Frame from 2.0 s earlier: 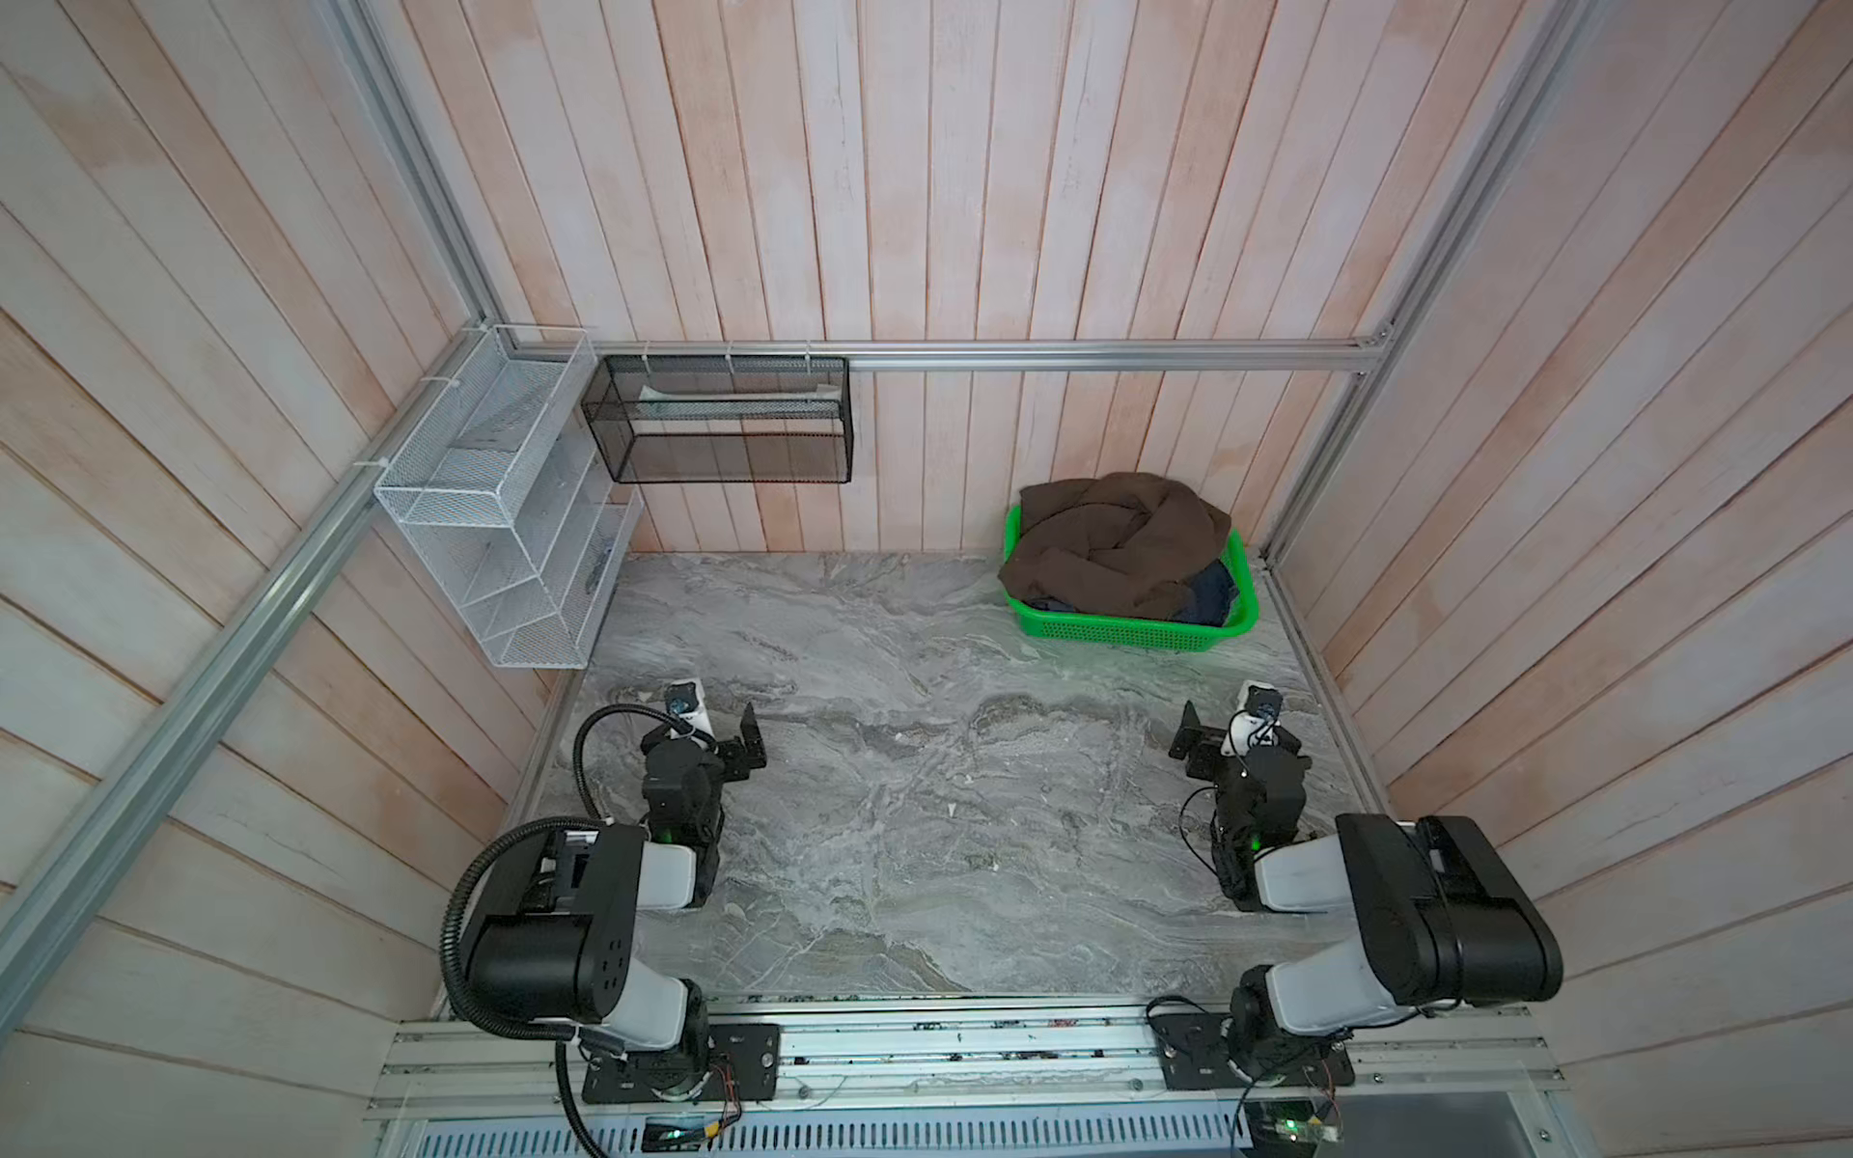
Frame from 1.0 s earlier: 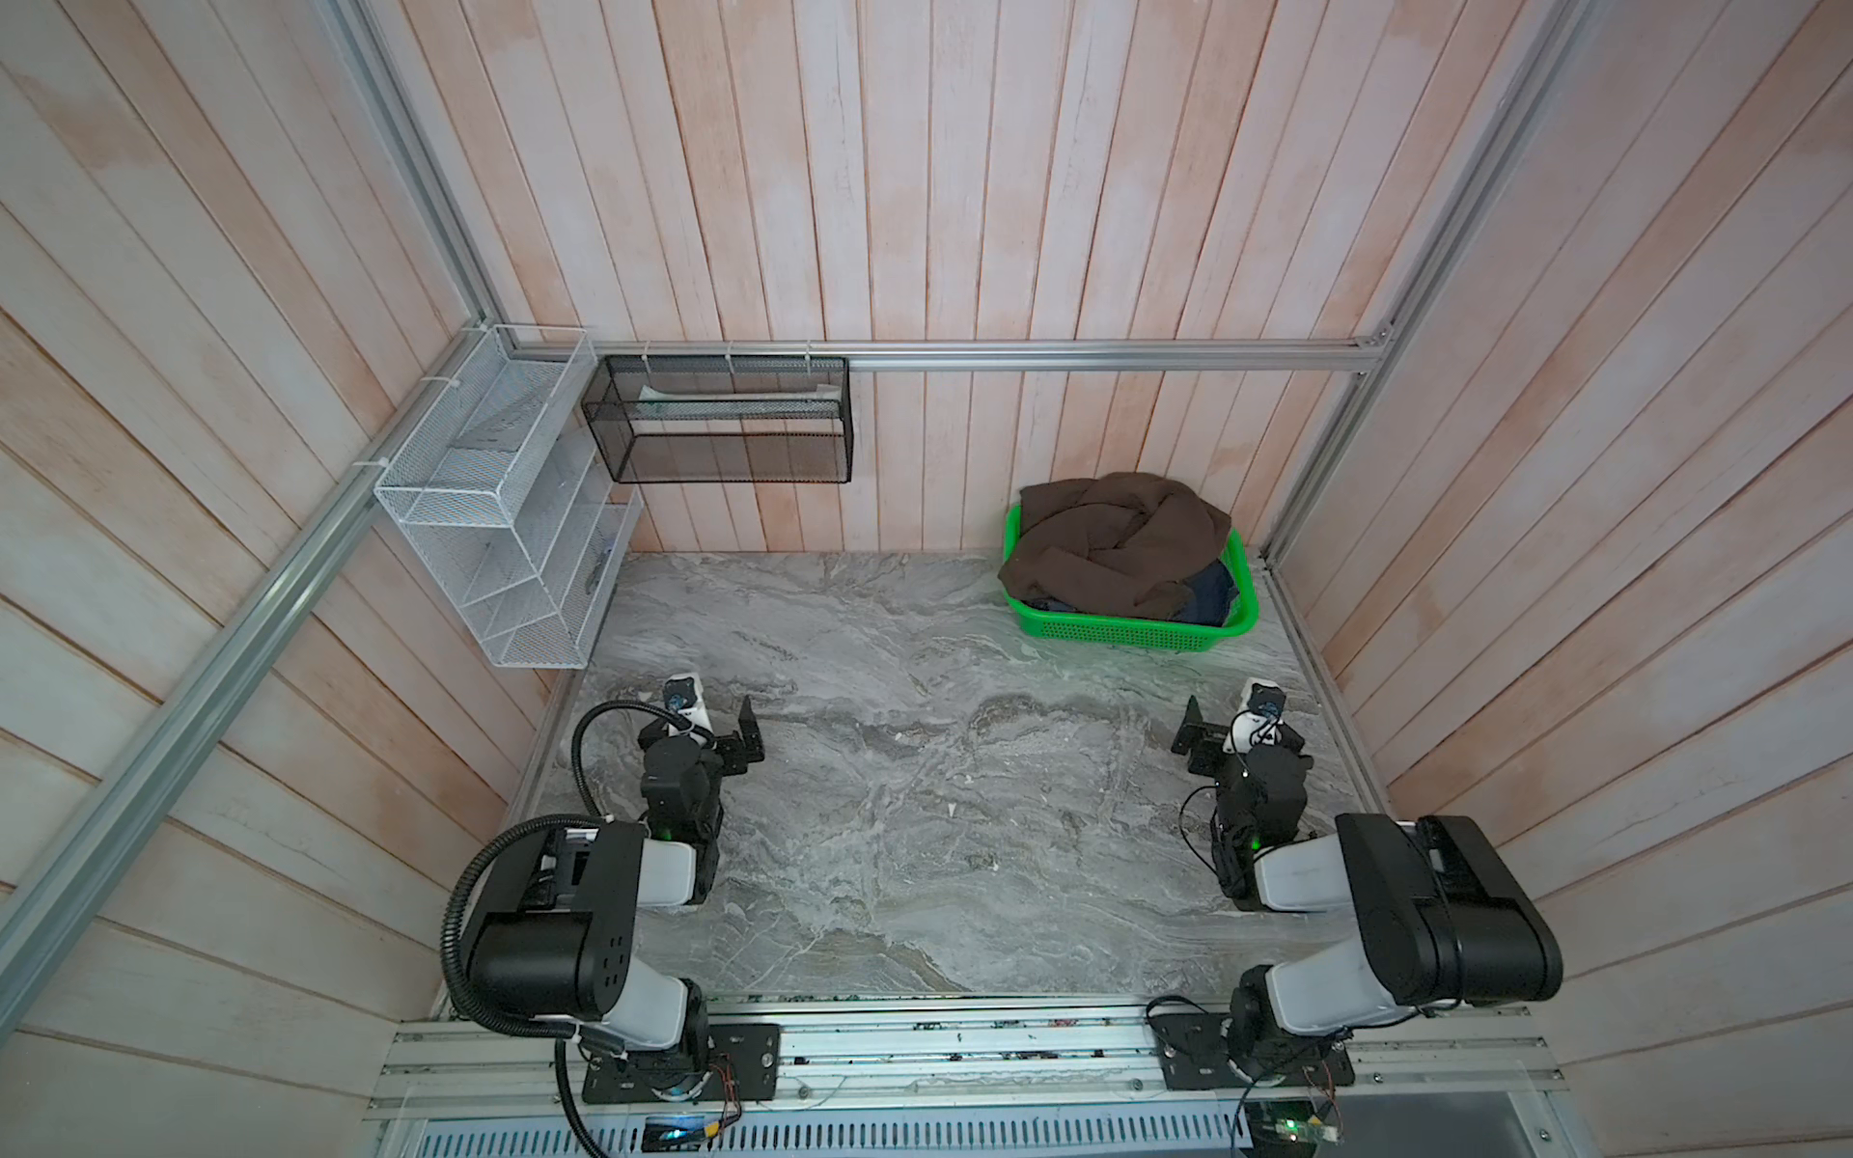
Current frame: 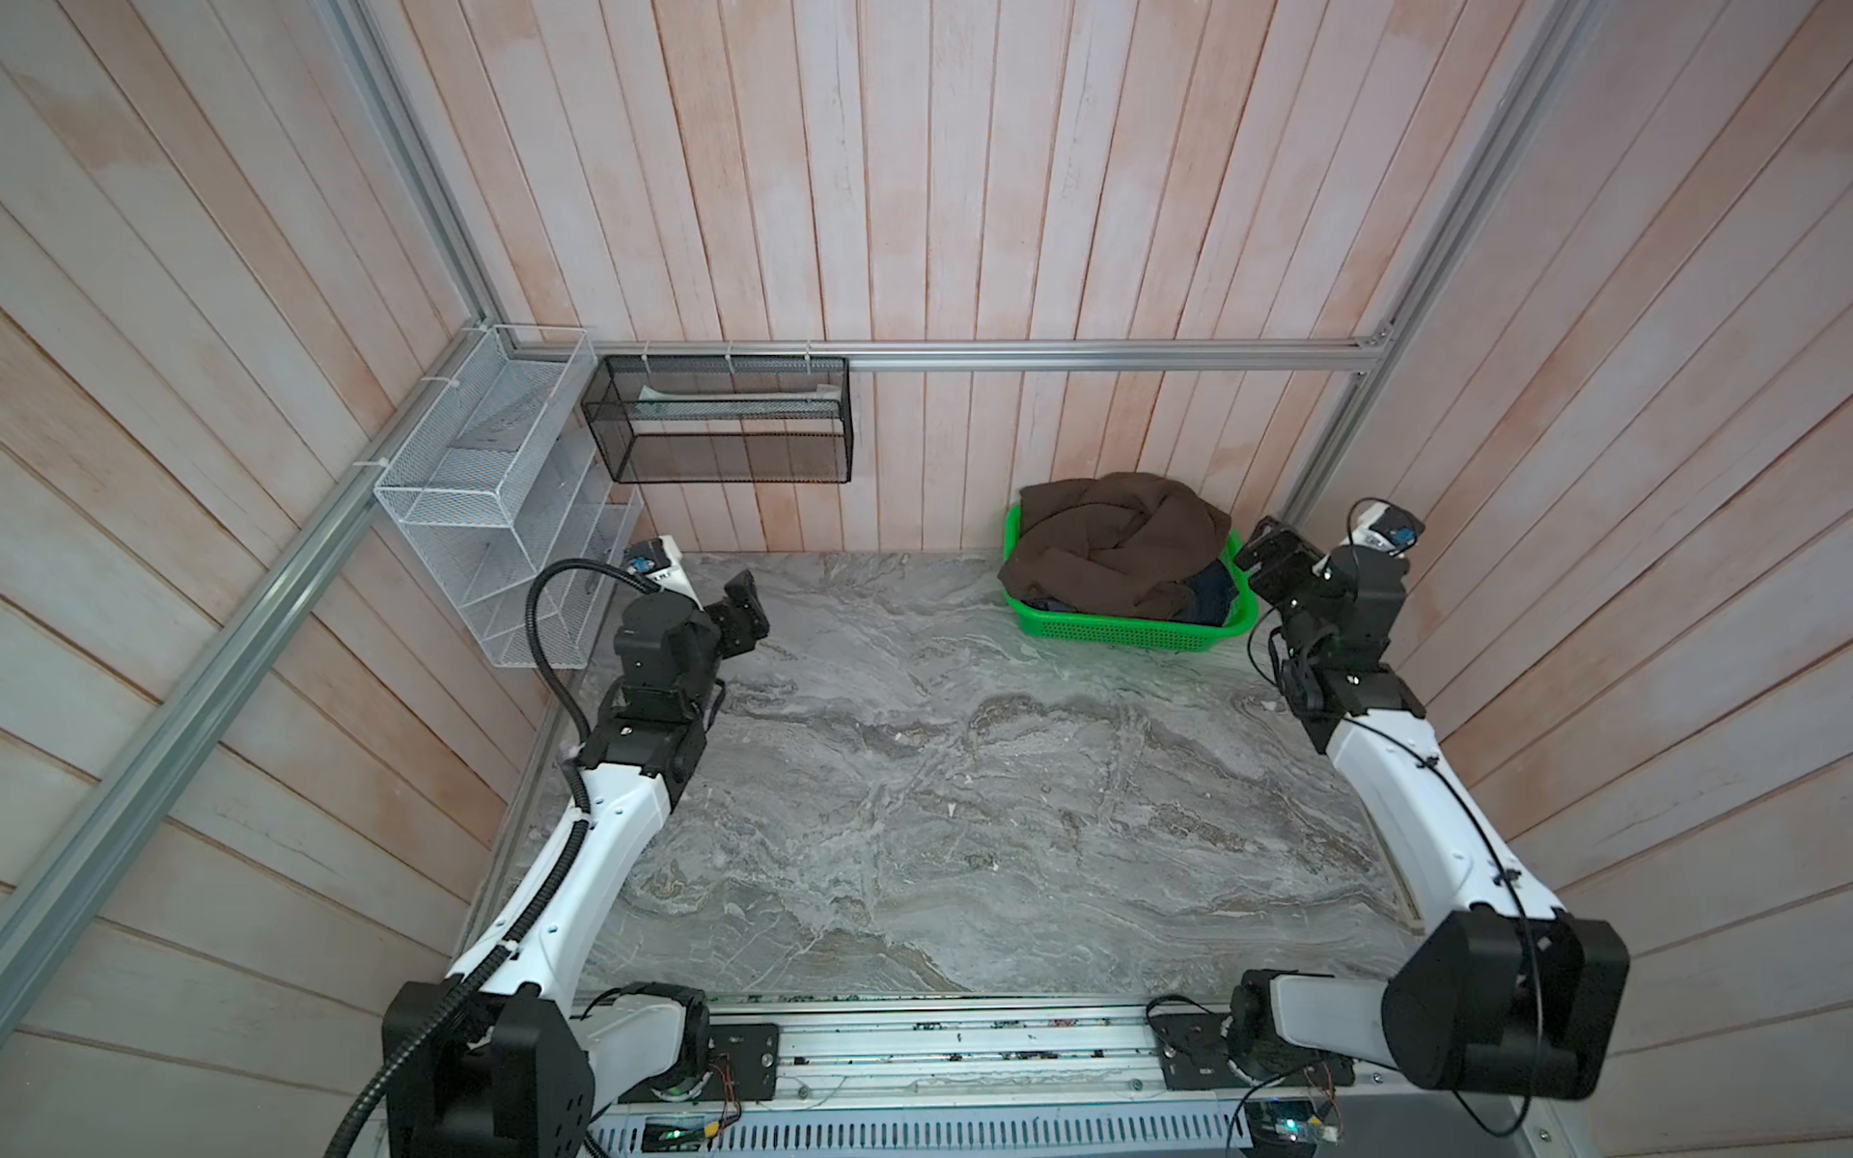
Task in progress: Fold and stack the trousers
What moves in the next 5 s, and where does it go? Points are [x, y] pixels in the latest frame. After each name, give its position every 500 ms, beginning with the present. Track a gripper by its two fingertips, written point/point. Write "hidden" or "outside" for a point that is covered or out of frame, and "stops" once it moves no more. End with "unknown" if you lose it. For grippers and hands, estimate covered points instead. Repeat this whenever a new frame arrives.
brown trousers: [1115, 544] [1115, 544] [1112, 544] [1106, 542] [1098, 538] [1094, 533] [1094, 530] [1042, 452] [986, 450] [975, 506] [1020, 669]
robot's left gripper: [692, 597]/[751, 577] [803, 684]/[863, 672] [784, 693]/[848, 681] [789, 696]/[852, 684] [798, 698]/[860, 686] [804, 700]/[865, 689] [808, 700]/[869, 689] [803, 689]/[865, 677] [780, 685]/[844, 671] [727, 683]/[790, 659] [710, 682]/[775, 656]
robot's right gripper: [1265, 521]/[1320, 565] [1153, 531]/[1195, 572] [1115, 545]/[1157, 586] [1121, 516]/[1164, 554] [1086, 497]/[1130, 531] [1079, 502]/[1111, 529] [1093, 512]/[1096, 513] [1079, 375]/[1083, 377] [1034, 329]/[1039, 331] [1025, 359]/[1030, 358] [1061, 643]/[1065, 644]

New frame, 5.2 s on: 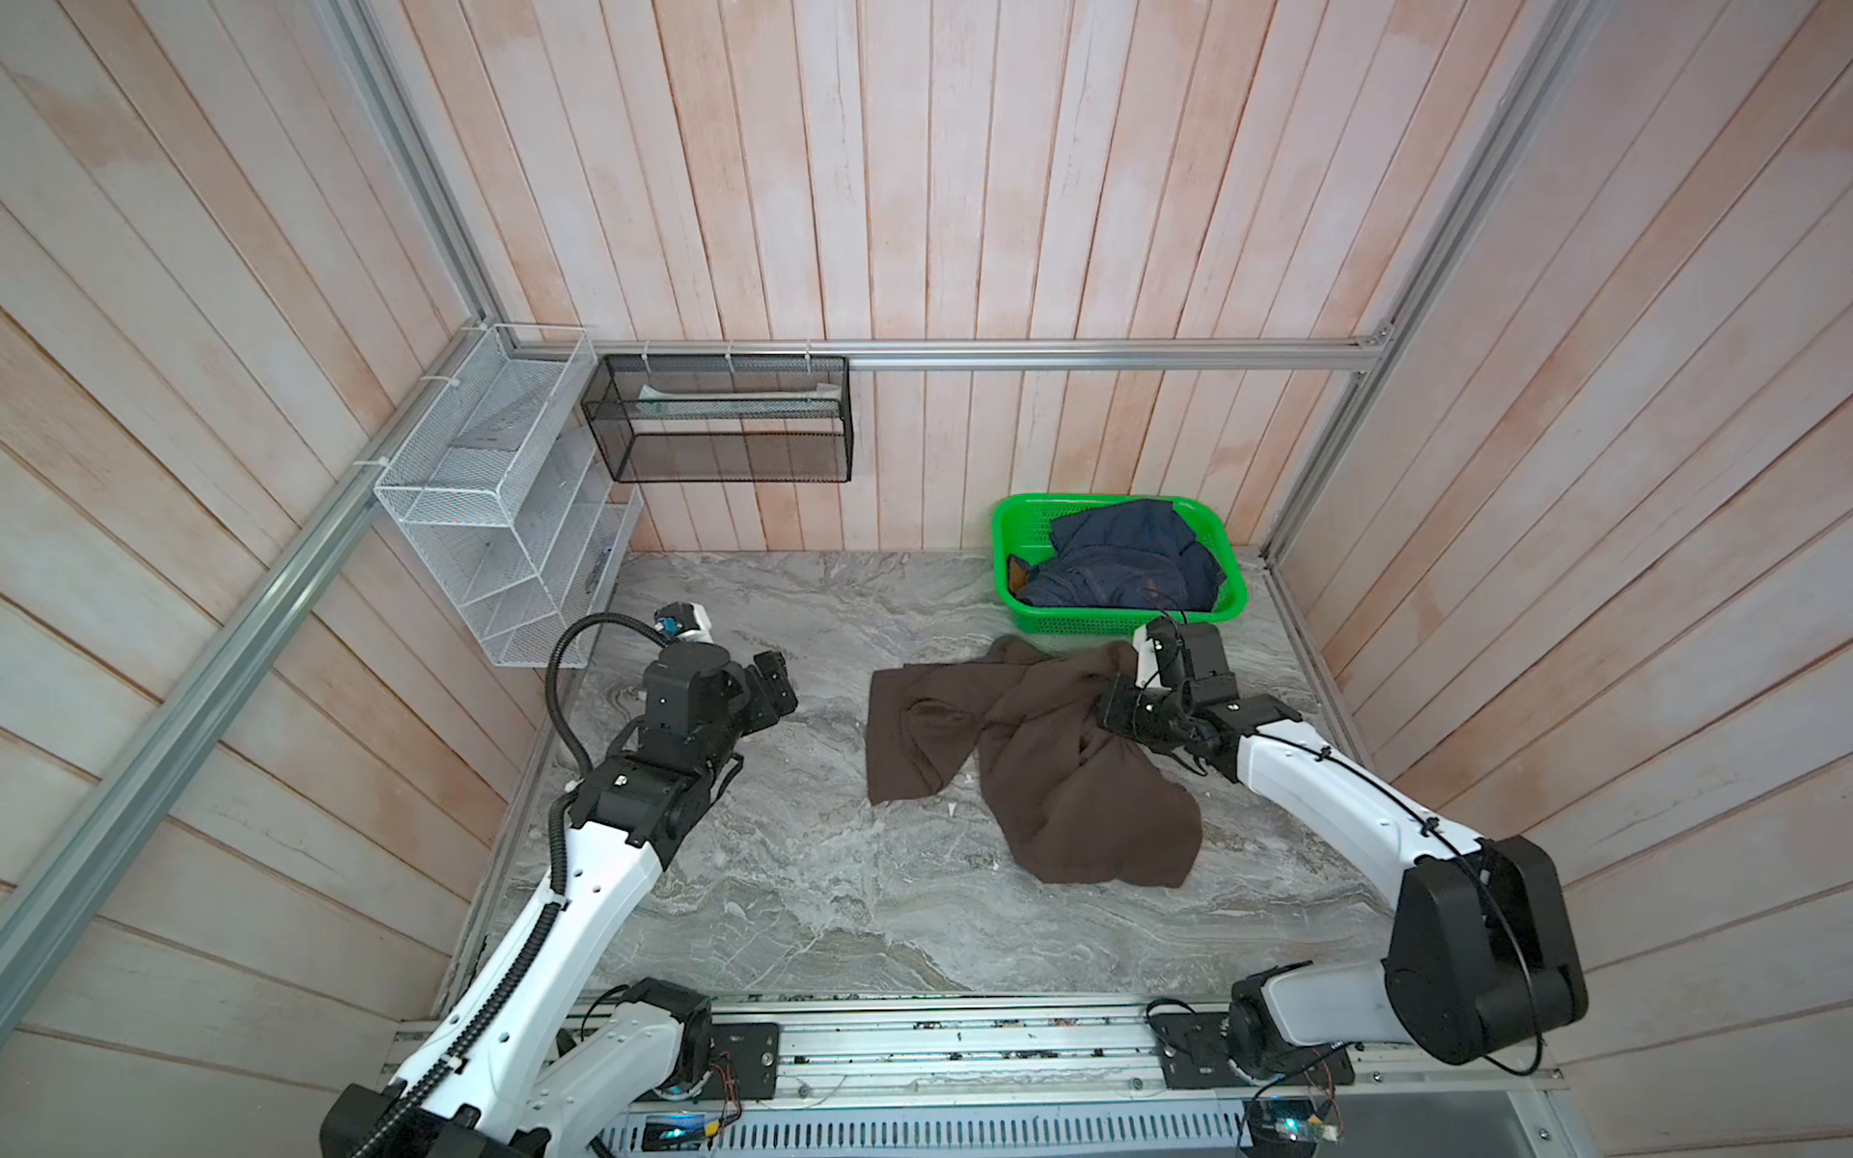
brown trousers: [1045, 753] [1097, 758] [1121, 787] [1135, 805] [1135, 805] [1135, 805] [1135, 805] [1084, 831] [1034, 847] [1017, 844] [992, 838]
robot's left gripper: [717, 685]/[781, 660] [767, 704]/[831, 689] [791, 715]/[854, 703] [820, 735]/[880, 725] [878, 798]/[939, 789] [914, 781]/[967, 774] [916, 778]/[919, 777] [727, 739]/[731, 737] [680, 761]/[684, 759] [673, 751]/[731, 714] [675, 740]/[732, 704]
robot's right gripper: [1093, 703]/[1101, 707] [1150, 651]/[1214, 679] [1157, 686]/[1220, 713] [1195, 661]/[1253, 696] [1214, 688]/[1268, 731] [1214, 694]/[1266, 737] [1219, 693]/[1270, 736] [1215, 712]/[1260, 764] [1253, 803]/[1294, 868] [1267, 834]/[1301, 902] [1223, 848]/[1232, 876]

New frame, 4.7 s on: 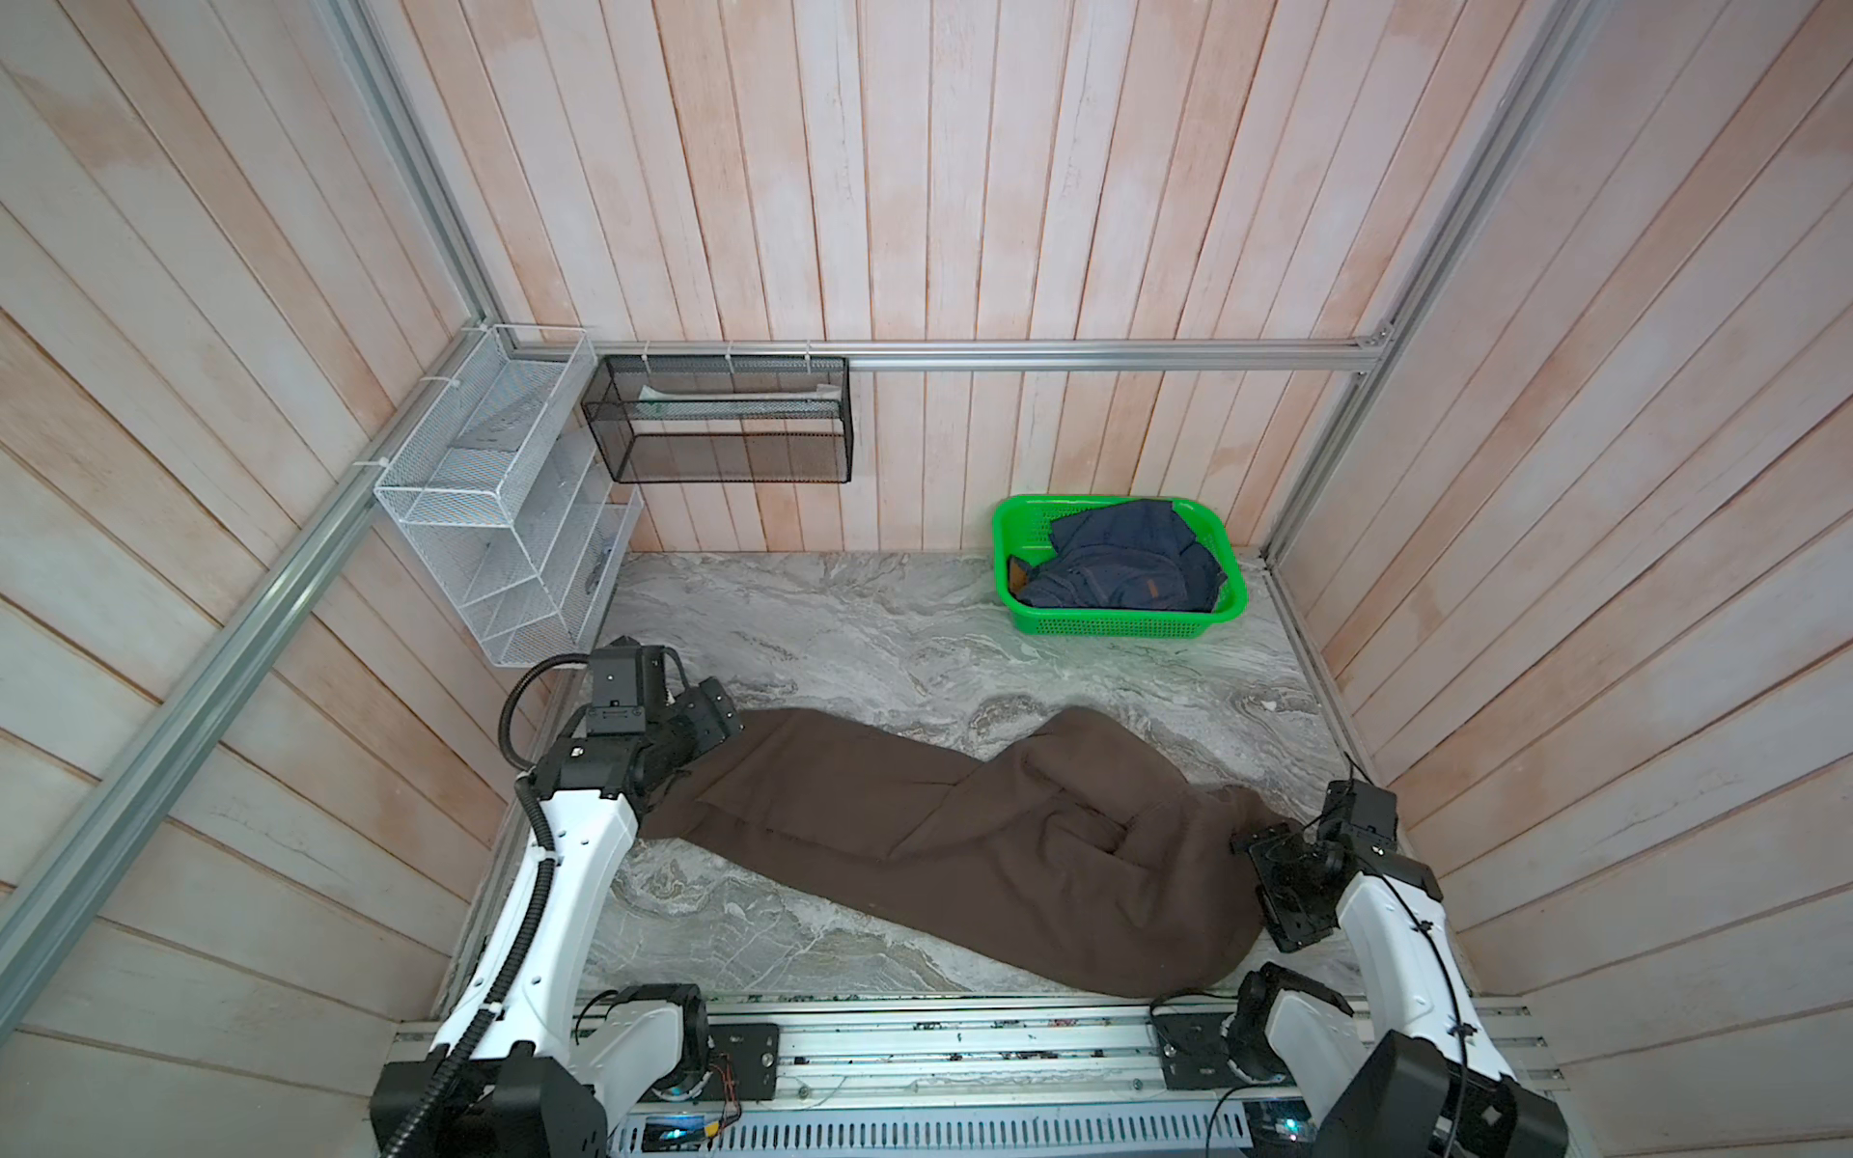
brown trousers: [1002, 842] [984, 834] [979, 831] [983, 831] [921, 844] [874, 855] [868, 856] [862, 855] [856, 825] [923, 817] [902, 819]
robot's right gripper: [1237, 855]/[1264, 919] [1204, 822]/[1204, 822] [1084, 733]/[1084, 733] [1169, 730]/[1212, 769] [1051, 774]/[1053, 775] [1004, 741]/[1053, 752] [1090, 803]/[1131, 831] [1063, 804]/[1088, 822] [1146, 708]/[1146, 708] [1254, 794]/[1254, 794] [1064, 817]/[1064, 817]

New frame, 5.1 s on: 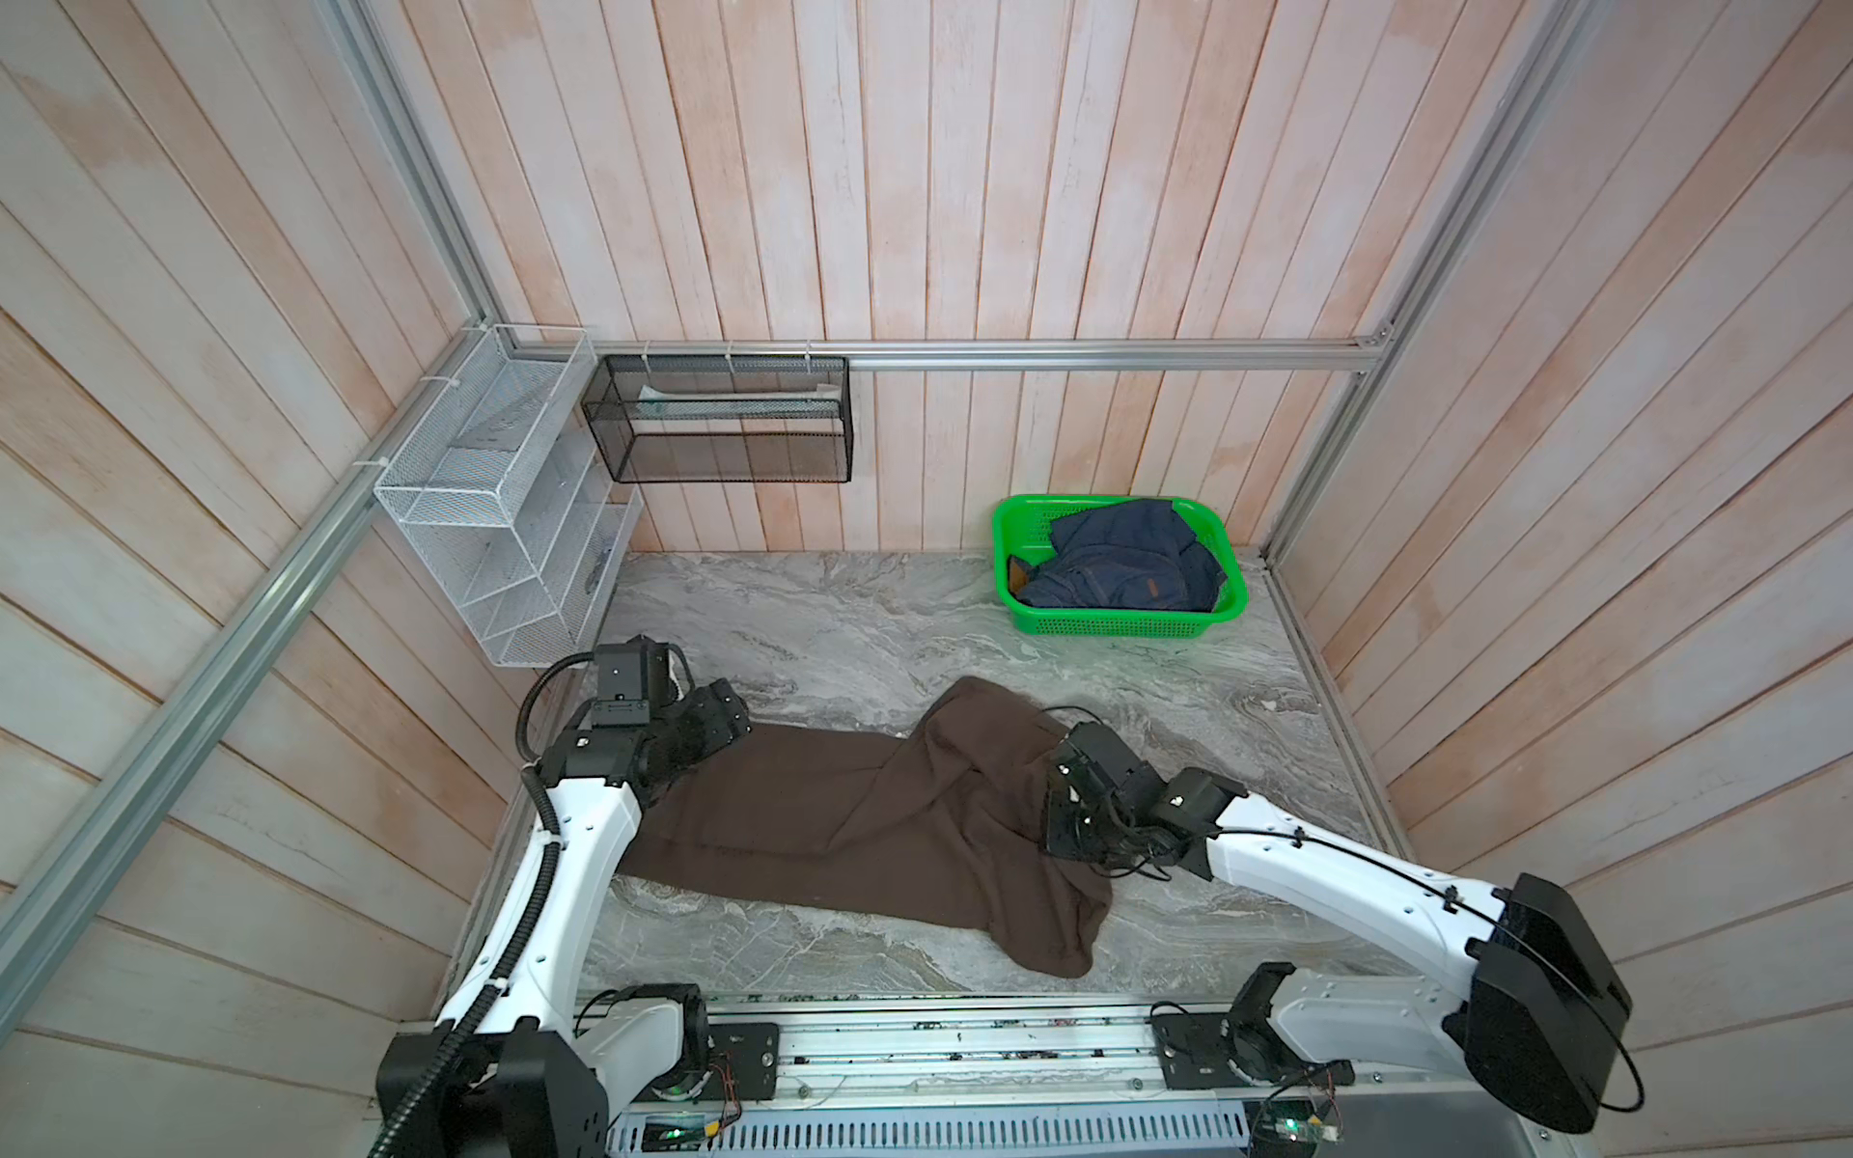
brown trousers: [898, 819] [898, 828] [926, 831] [944, 837] [951, 830] [970, 811] [927, 844] stops
robot's left gripper: [691, 741]/[745, 708] [692, 740]/[746, 708] [691, 740]/[746, 707] [688, 741]/[744, 708] [689, 742]/[744, 710] [693, 743]/[747, 711] [669, 720]/[725, 685] stops
robot's right gripper: [1046, 832]/[1046, 832] [1020, 840]/[1068, 841] [1060, 718]/[1109, 729] [990, 713]/[1033, 719] [1030, 701]/[1030, 701] [1094, 673]/[1094, 673] [917, 866]/[934, 855] [940, 842]/[991, 823] [1002, 768]/[1049, 768] [980, 777]/[1010, 777] [1011, 778]/[1011, 778]

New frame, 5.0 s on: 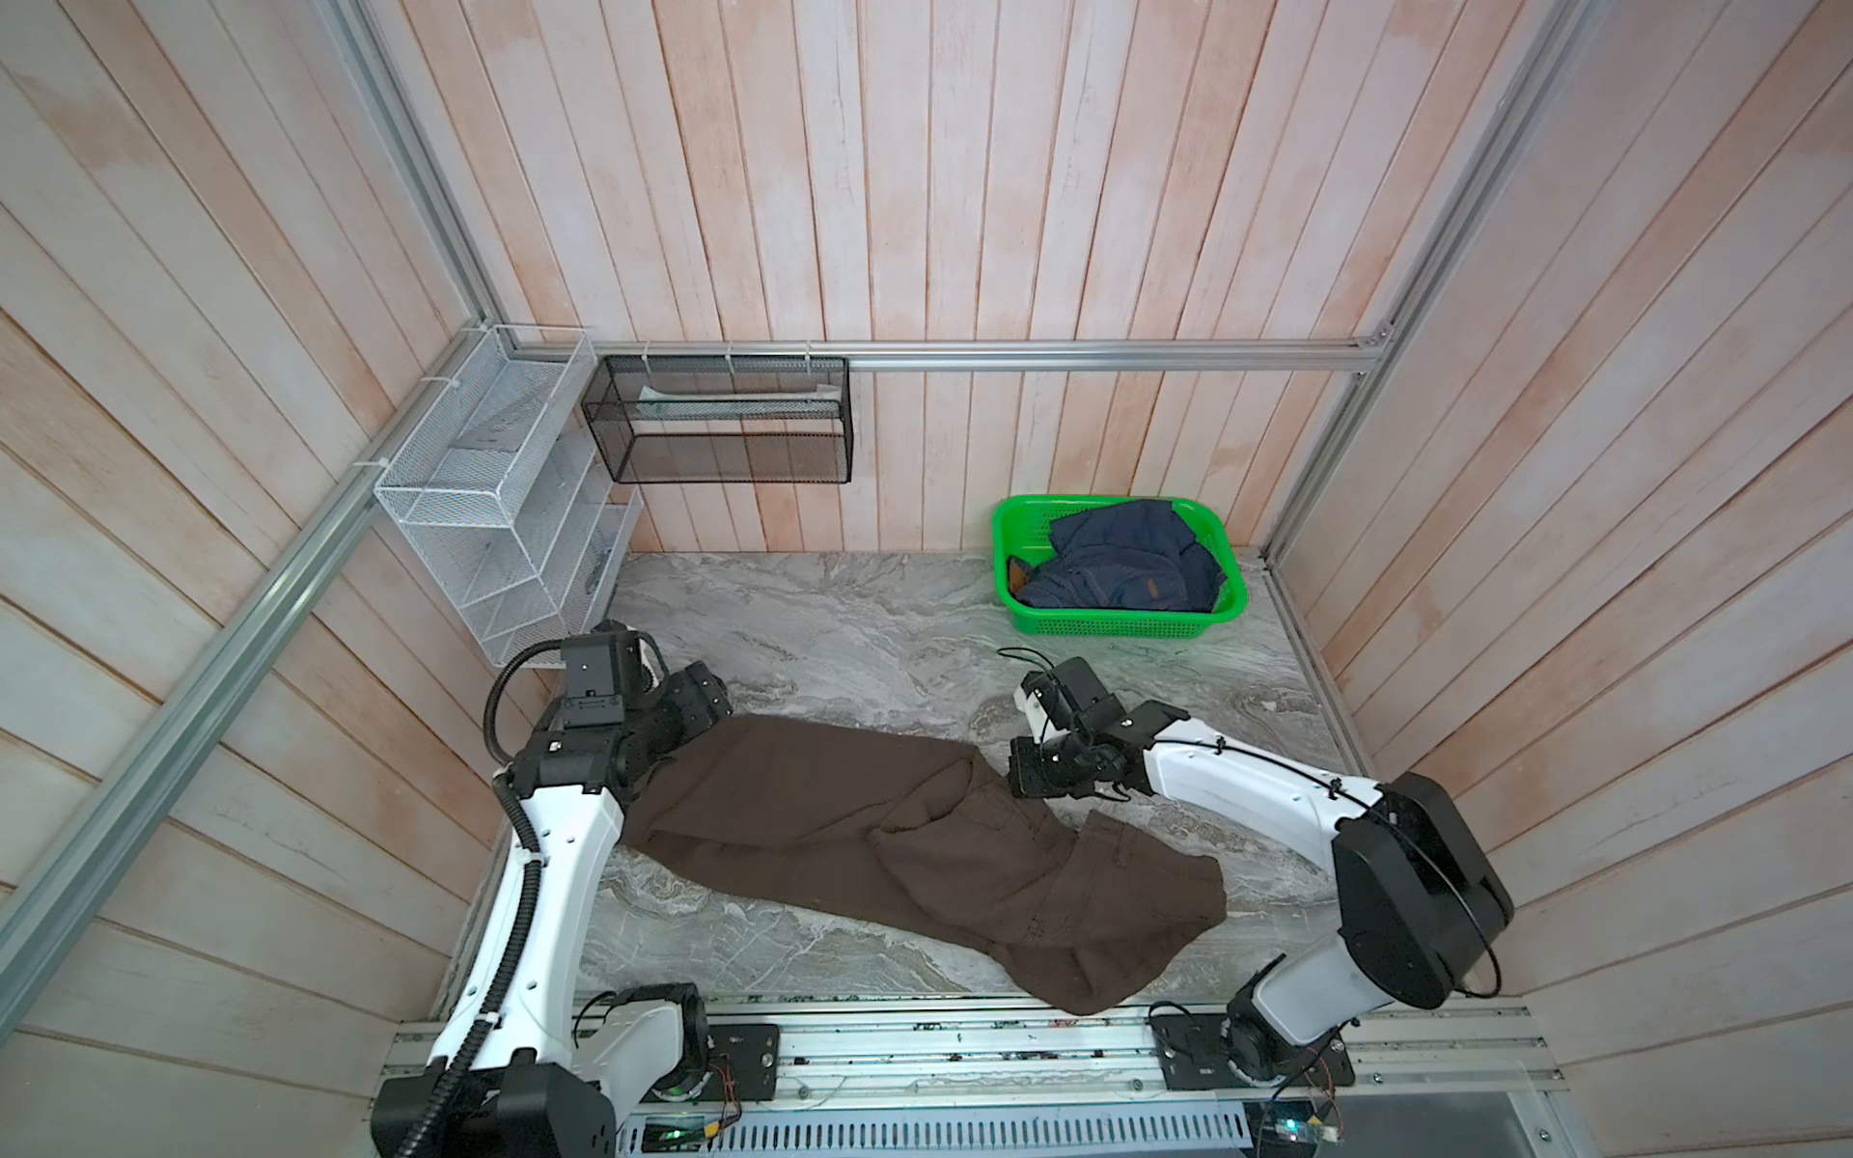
brown trousers: [926, 848] [996, 825] [1028, 845] [1037, 845] [1037, 845] [1035, 845] [1023, 846] [1002, 841] [990, 824] [990, 807] [990, 802]
robot's left gripper: [668, 723]/[723, 687] [670, 724]/[725, 689] [676, 750]/[731, 714] [652, 799]/[704, 752] [681, 843]/[716, 792] [706, 808]/[710, 799] [626, 749]/[627, 747] [650, 739]/[651, 738] [687, 661]/[689, 660] [721, 636]/[723, 635] [700, 616]/[722, 601]
robot's right gripper: [1011, 778]/[1011, 778] [1246, 699]/[1246, 699] [1349, 746]/[1349, 746] [1377, 755]/[1377, 755] [1361, 747]/[1361, 747] [1356, 742]/[1356, 742] [1390, 751]/[1390, 751] [1368, 761]/[1368, 761] [1359, 730]/[1359, 730] [1346, 714]/[1346, 714] [1336, 706]/[1336, 706]

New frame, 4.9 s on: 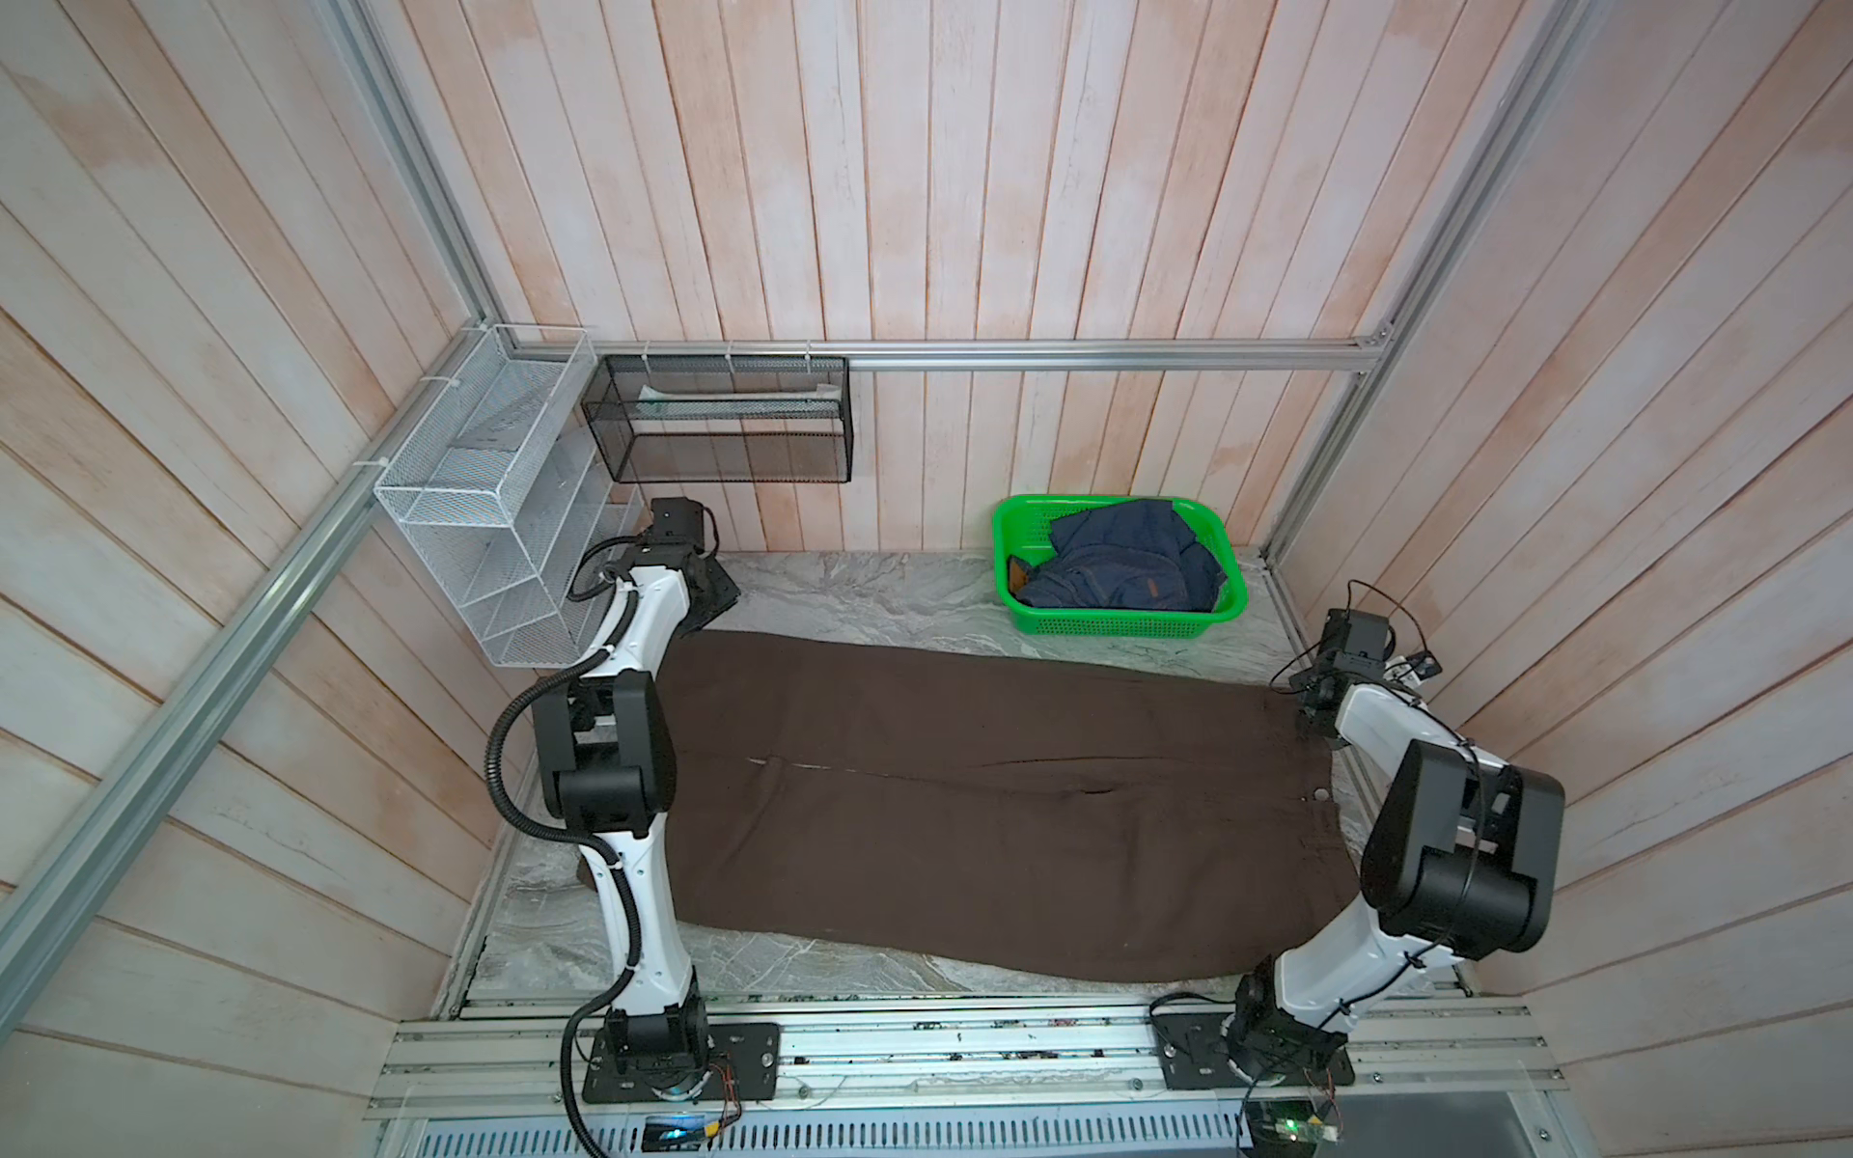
robot's left gripper: [701, 615]/[721, 600] [683, 655]/[713, 633] [669, 783]/[702, 753] [679, 808]/[699, 786] [663, 800]/[684, 774] [696, 740]/[730, 709] [691, 752]/[725, 719] [691, 707]/[723, 678] [745, 685]/[769, 667] [718, 681]/[740, 663] [694, 683]/[722, 660]
robot's right gripper: [1336, 706]/[1336, 706] [1348, 679]/[1371, 714] [1239, 723]/[1268, 752] [1204, 800]/[1232, 828] [1239, 803]/[1269, 837] [1244, 782]/[1282, 821] [1262, 855]/[1293, 902] [1286, 810]/[1314, 854] [1269, 731]/[1296, 764] [1231, 707]/[1259, 734] [1197, 681]/[1225, 706]

